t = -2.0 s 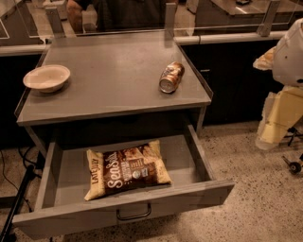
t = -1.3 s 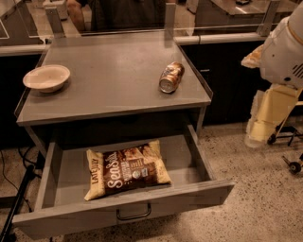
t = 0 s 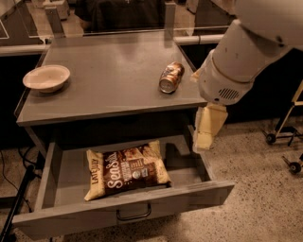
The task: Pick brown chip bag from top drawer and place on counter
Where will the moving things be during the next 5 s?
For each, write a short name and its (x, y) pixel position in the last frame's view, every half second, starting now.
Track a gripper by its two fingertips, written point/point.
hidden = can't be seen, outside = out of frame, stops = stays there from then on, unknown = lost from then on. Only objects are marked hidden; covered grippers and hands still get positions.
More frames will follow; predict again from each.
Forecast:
robot gripper: (200, 151)/(191, 78) (191, 152)/(185, 82) (181, 153)/(178, 85) (168, 154)/(168, 89) (147, 156)/(151, 93) (145, 158)/(147, 95) (140, 164)/(137, 101) (139, 167)/(133, 105) (133, 173)/(128, 114) (127, 180)/(124, 124) (125, 184)/(121, 129)

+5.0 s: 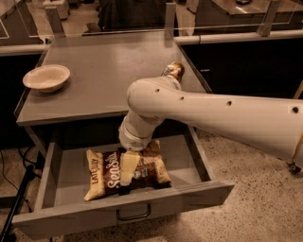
brown chip bag: (127, 170) (127, 170) (127, 170) (127, 170) (127, 170) (126, 170) (126, 169) (129, 166) (132, 164) (136, 160) (140, 156)
robot gripper: (125, 184)/(121, 129) (126, 188)/(122, 134) (130, 190)/(125, 137) (135, 191)/(129, 141) (135, 190)/(132, 145) (134, 183)/(134, 157) (133, 180)/(134, 163) (136, 175)/(137, 160) (140, 171)/(140, 157) (144, 166)/(144, 153) (148, 159)/(148, 147)

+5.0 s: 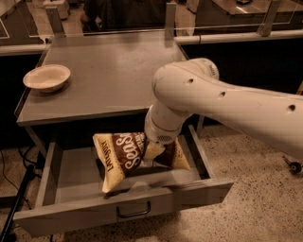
brown chip bag: (140, 156) (144, 151) (145, 146) (147, 132) (151, 115) (151, 102) (146, 82) (137, 60) (129, 54) (123, 48) (119, 43)
robot gripper: (148, 159)/(148, 147) (153, 154)/(153, 143) (154, 151)/(154, 139) (154, 139)/(154, 128) (156, 124)/(156, 113) (155, 111)/(155, 100) (151, 90)/(151, 79) (144, 70)/(144, 59) (137, 63)/(137, 52) (131, 57)/(132, 46) (127, 52)/(128, 42)

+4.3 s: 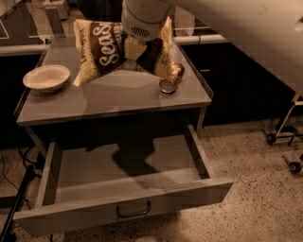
brown chip bag: (124, 50) (120, 44) (116, 39) (113, 38) (113, 44) (111, 49) (109, 52) (107, 55) stops
robot gripper: (132, 59)/(133, 48) (128, 54)/(129, 43) (124, 49)/(126, 39) (121, 47)/(123, 37) (119, 53)/(121, 42) (116, 57)/(119, 47) (113, 60)/(117, 49) (110, 62)/(114, 52) stops

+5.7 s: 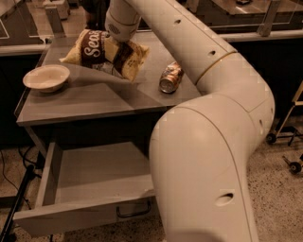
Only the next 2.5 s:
brown chip bag: (107, 54) (107, 60) (108, 64) (108, 63) (108, 62) (110, 68)
robot gripper: (110, 61)/(115, 51) (110, 66)/(115, 56) (111, 69)/(116, 60) (111, 69)/(116, 60) (111, 69)/(117, 59) (104, 75)/(120, 53)

